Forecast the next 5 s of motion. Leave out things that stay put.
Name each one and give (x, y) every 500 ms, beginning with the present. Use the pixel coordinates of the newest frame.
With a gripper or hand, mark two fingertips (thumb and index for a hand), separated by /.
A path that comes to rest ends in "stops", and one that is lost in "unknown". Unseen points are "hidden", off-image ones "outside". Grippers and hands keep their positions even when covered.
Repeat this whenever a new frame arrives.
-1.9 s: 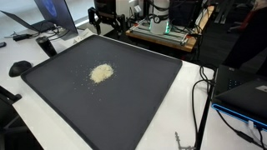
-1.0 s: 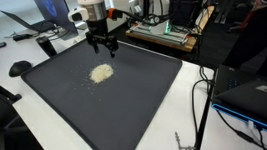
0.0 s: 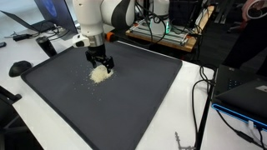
human hand: (252, 9)/(244, 20) (247, 13)/(241, 25) (242, 15)/(236, 27) (246, 14)/(239, 25) (249, 13)/(241, 26) (250, 12)/(243, 23) (251, 10)/(244, 21) (256, 3)/(249, 12) outside outside outside
gripper: (96, 67)/(109, 72) (92, 71)/(105, 76) (91, 75)/(103, 79) (91, 77)/(100, 80) (94, 78)/(97, 79) (95, 79)/(96, 79) (95, 79)/(96, 79) (91, 77)/(98, 79) (83, 69)/(97, 74) (87, 65)/(101, 73) (91, 63)/(103, 75)

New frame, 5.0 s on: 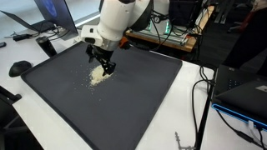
human hand: outside outside outside outside outside outside outside outside (217, 6)/(208, 14) (235, 9)/(228, 23) (248, 8)/(251, 20)
gripper: (91, 63)/(103, 75) (96, 63)/(108, 75) (101, 53)/(112, 64) (104, 40)/(117, 47) (113, 37)/(126, 40) (104, 24)/(116, 23) (97, 32)/(107, 31) (85, 38)/(94, 37) (77, 49)/(87, 48) (71, 50)/(85, 48) (72, 58)/(89, 53)

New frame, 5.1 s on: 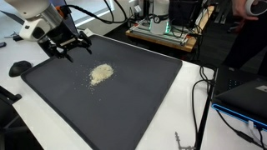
gripper: (73, 60)/(90, 53) (76, 64)/(92, 53) (78, 71)/(95, 60) (91, 69)/(104, 56) (105, 64)/(114, 51) (113, 58)/(119, 46) (114, 50)/(123, 41) (110, 42)/(123, 37) (104, 35)/(120, 32) (100, 33)/(117, 32) (100, 38)/(116, 37)

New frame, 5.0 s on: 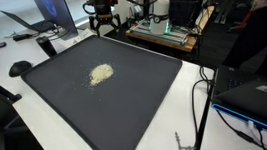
human hand: outside outside outside (257, 2)/(251, 8) (254, 3)/(248, 11) (252, 5)/(245, 13) (250, 6)/(244, 15) (251, 4)/(245, 12) (253, 2)/(246, 9) (254, 1)/(247, 6) (255, 0)/(249, 5)
gripper: (100, 38)/(116, 37) (96, 48)/(111, 49) (96, 56)/(109, 59) (95, 60)/(108, 64) (97, 64)/(110, 67) (98, 65)/(111, 68) (98, 67)/(110, 70) (100, 69)/(107, 70) (102, 70)/(103, 70) stops

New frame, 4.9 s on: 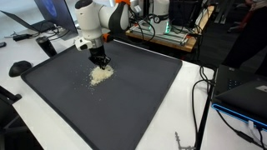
human hand: (255, 0)/(249, 5) outside outside outside outside outside outside outside outside (253, 27)/(242, 40) (234, 22)/(225, 35)
gripper: (102, 69)/(103, 70) (102, 69)/(103, 69) (98, 66)/(104, 68) (95, 58)/(109, 61) (97, 53)/(113, 59) (103, 51)/(119, 59) (109, 45)/(126, 55) (101, 40)/(120, 51) (89, 50)/(111, 57) (84, 55)/(104, 58) (81, 60)/(98, 62)

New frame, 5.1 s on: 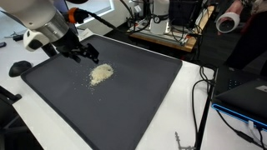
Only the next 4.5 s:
pile of white rice: (101, 74) (101, 74) (101, 74) (101, 74) (101, 74) (101, 74) (101, 74) (96, 74) (33, 76) (101, 74)
human hand: (229, 20)/(219, 33) (223, 7)/(215, 18) outside outside outside outside outside outside outside outside
gripper: (80, 61)/(96, 62) (76, 61)/(88, 61) (69, 61)/(80, 59) (70, 61)/(81, 57) (74, 56)/(83, 53) (77, 49)/(86, 46) (88, 45)/(98, 42) (99, 42)/(111, 41) (103, 38)/(116, 40) (108, 39)/(123, 43)

